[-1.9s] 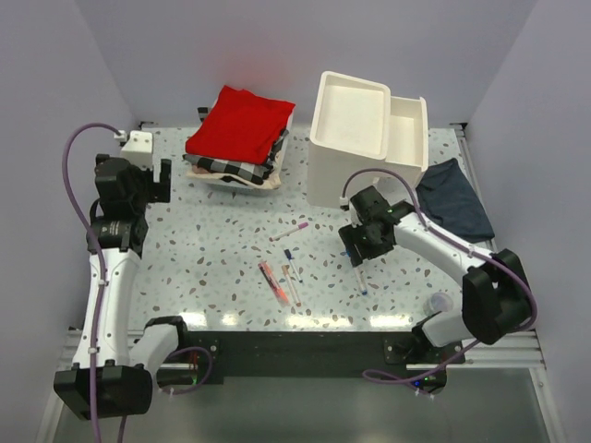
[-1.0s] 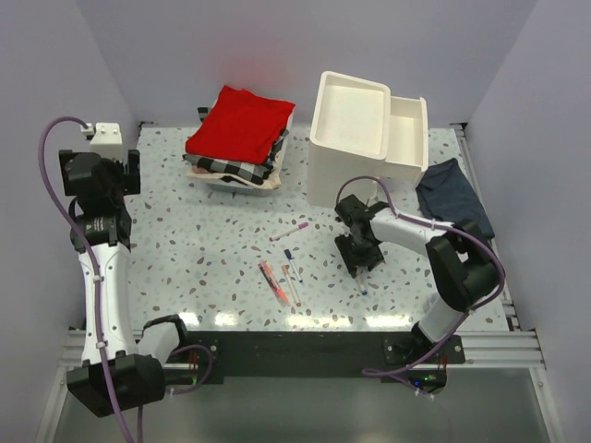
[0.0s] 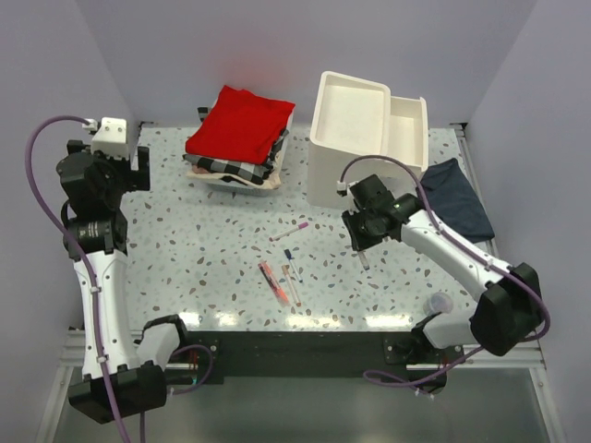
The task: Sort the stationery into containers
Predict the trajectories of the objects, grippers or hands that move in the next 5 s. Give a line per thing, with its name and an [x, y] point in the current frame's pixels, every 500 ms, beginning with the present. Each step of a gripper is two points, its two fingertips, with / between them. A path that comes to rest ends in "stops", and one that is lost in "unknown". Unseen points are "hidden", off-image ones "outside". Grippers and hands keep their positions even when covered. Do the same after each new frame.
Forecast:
white marker with blue cap: [358, 249] [381, 159] [403, 125] [398, 133] [400, 142] stops
white marker with pink cap: [289, 232] [289, 232] [289, 232] [289, 232] [289, 232] [289, 232] hidden [289, 232] [289, 232] [286, 206] [349, 128]
robot's left gripper: [98, 158]/[141, 161] [137, 141]/[174, 151] [142, 138]/[178, 148] [141, 138]/[178, 149] [141, 138]/[178, 148] [141, 147]/[179, 156] [140, 152]/[178, 161] [138, 158]/[175, 167] [140, 161]/[176, 168] [141, 154]/[176, 162] [140, 136]/[176, 144]
robot's right gripper: [355, 247]/[358, 246] [377, 163]/[382, 162] [404, 116]/[408, 117] [398, 118]/[414, 119] [344, 177]/[357, 170] [302, 248]/[302, 235] [295, 249]/[292, 237] [289, 240]/[285, 230] [293, 237]/[290, 231] [292, 229]/[292, 229] [342, 113]/[342, 113]

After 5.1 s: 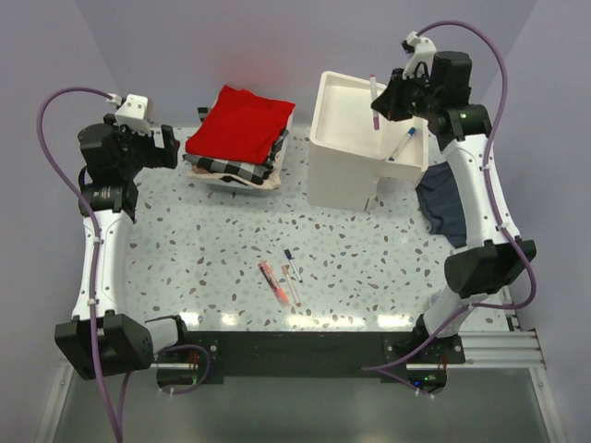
white marker with pink cap: [374, 102] [408, 109] [400, 142] hidden [394, 146] [394, 146] [394, 146] [394, 146] [394, 146] [394, 146] hidden
white marker with peach cap: [292, 285] [292, 285] [292, 285] [292, 285] [292, 285] [292, 285] [292, 285] [292, 285] [291, 279] [292, 262] [339, 149]
robot's left gripper: [143, 134]/[178, 141] [144, 133]/[179, 140] [143, 132]/[178, 139] [144, 124]/[180, 132] [134, 139]/[174, 150] [135, 169]/[175, 177] [131, 169]/[172, 177] [131, 172]/[172, 179] [130, 172]/[170, 179] [124, 151]/[165, 158] [138, 146]/[175, 153]
robot's right gripper: [373, 104]/[374, 104] [409, 107]/[409, 107] [401, 114]/[418, 118] [351, 193]/[361, 179] [337, 237]/[344, 218] [285, 309]/[282, 289] [277, 273]/[283, 262] [280, 282]/[287, 274] [289, 276]/[289, 276] [282, 263]/[283, 263] [359, 129]/[359, 129]

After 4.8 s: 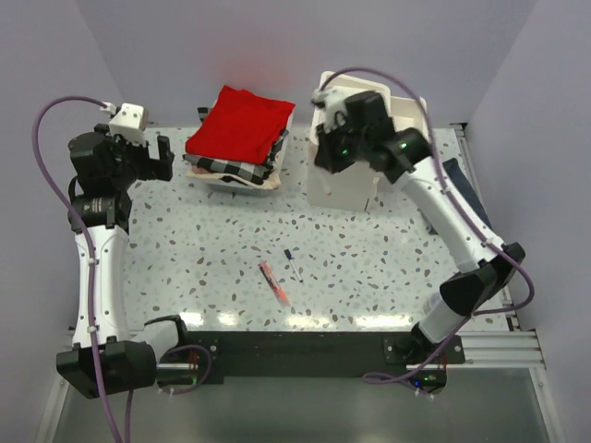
white marker with peach cap: [323, 172] [364, 115] [373, 108] [375, 106] [374, 106] [378, 101] [422, 102] [437, 173] [440, 198] stops
robot's left gripper: [134, 146]/[172, 154] [143, 143]/[179, 149] [143, 141]/[179, 148] [140, 142]/[177, 148] [141, 142]/[176, 149] [142, 142]/[178, 147] [146, 139]/[181, 144] [146, 138]/[180, 143] [143, 136]/[178, 142] [145, 142]/[180, 147] [147, 148]/[181, 152]
robot's right gripper: [316, 163]/[317, 163] [395, 107]/[395, 107] [374, 108]/[383, 107] [369, 108]/[378, 107] [371, 110]/[381, 109] [378, 108]/[379, 108] [427, 106]/[428, 106] [410, 121]/[413, 121] [447, 147]/[456, 149] [442, 183]/[451, 186] [434, 189]/[443, 194]

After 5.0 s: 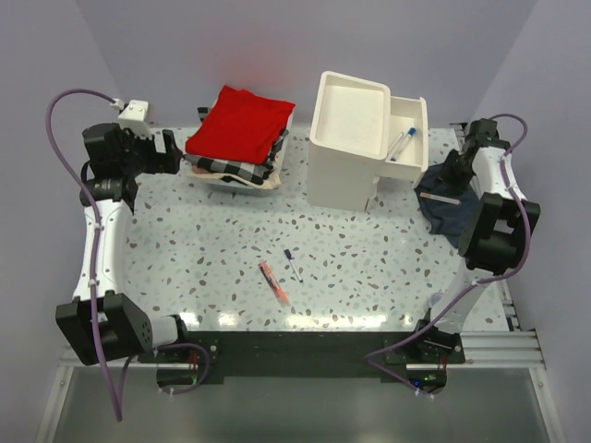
white marker with peach cap: [440, 198] [440, 198] [440, 198] [439, 194] [439, 193] [439, 193] [438, 190] [438, 187] [439, 185] [440, 185] hidden
robot's left gripper: [147, 148]/[181, 152] [148, 149]/[181, 154] [154, 149]/[186, 155] [154, 152]/[186, 159] [165, 151]/[196, 159] [166, 148]/[197, 158] [168, 150]/[199, 160] [174, 151]/[204, 162] [176, 151]/[206, 162] [179, 150]/[209, 162] [181, 146]/[211, 158]
robot's right gripper: [434, 189]/[443, 194] [428, 187]/[441, 197] [426, 190]/[437, 199] [424, 193]/[431, 199] [427, 186]/[434, 192] [428, 180]/[436, 186] [423, 190]/[430, 195] [420, 190]/[427, 195] [421, 190]/[425, 193] [424, 190]/[427, 192] [440, 187]/[443, 189]

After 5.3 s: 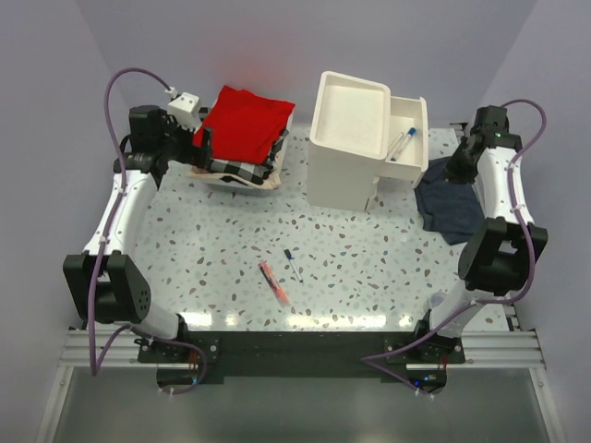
thin white pen with navy cap: [293, 265] [293, 265] [293, 265] [293, 265] [293, 265] [293, 265] [293, 265] [294, 248] [310, 221] [352, 186] [395, 151]
robot's left gripper: [182, 139]/[212, 151] [180, 130]/[212, 143] [176, 134]/[208, 147] [172, 136]/[205, 148] [167, 151]/[200, 161] [147, 165]/[184, 172] [146, 165]/[182, 172] [146, 167]/[183, 174] [152, 158]/[186, 164] [153, 150]/[187, 155] [153, 149]/[187, 155]
robot's right gripper: [446, 178]/[449, 181] [423, 157]/[427, 158] [407, 153]/[411, 154] [399, 145]/[414, 148] [325, 229]/[336, 223] [285, 254]/[298, 246] [286, 260]/[298, 253] [290, 254]/[290, 254] [311, 178]/[312, 178] [394, 128]/[395, 128] [394, 120]/[409, 120]

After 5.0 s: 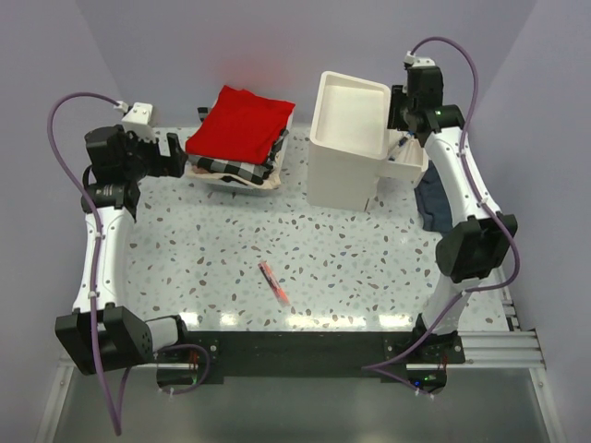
dark red pen: [270, 281] [270, 281] [270, 281] [270, 281] [265, 269] [255, 247] [278, 168] hidden [406, 140] [410, 142] [415, 143]
orange pen: [276, 283] [276, 283] [276, 283] [276, 283] [279, 281] [286, 277] [292, 273] stops
robot's left gripper: [153, 149]/[186, 154] [152, 154]/[186, 160] [148, 166]/[184, 171] [148, 174]/[183, 179] [149, 175]/[184, 180] [150, 176]/[185, 180] [150, 162]/[184, 166] [156, 160]/[188, 163] stops
robot's right gripper: [394, 120]/[409, 120] [307, 209]/[320, 198] [276, 265]/[284, 258] [266, 279]/[271, 274] [265, 283]/[271, 278] [264, 280]/[265, 279] [258, 166]/[259, 165] [372, 65]/[372, 65] [406, 93]/[422, 93] [344, 124]/[365, 117] [282, 237]/[295, 224]

